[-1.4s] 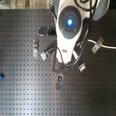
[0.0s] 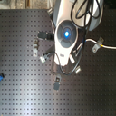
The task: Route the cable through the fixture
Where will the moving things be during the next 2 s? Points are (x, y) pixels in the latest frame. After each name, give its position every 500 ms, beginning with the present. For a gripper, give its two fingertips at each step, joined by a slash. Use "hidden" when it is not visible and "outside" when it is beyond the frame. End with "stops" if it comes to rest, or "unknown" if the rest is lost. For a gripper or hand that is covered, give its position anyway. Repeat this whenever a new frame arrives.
white cable: (92, 40) (91, 40) (90, 40) (89, 40) (89, 40)
robot's right gripper: (63, 45)/(63, 44) (63, 43)/(63, 41) (61, 42)/(61, 41) (61, 42)/(61, 41) (60, 40)/(61, 39)

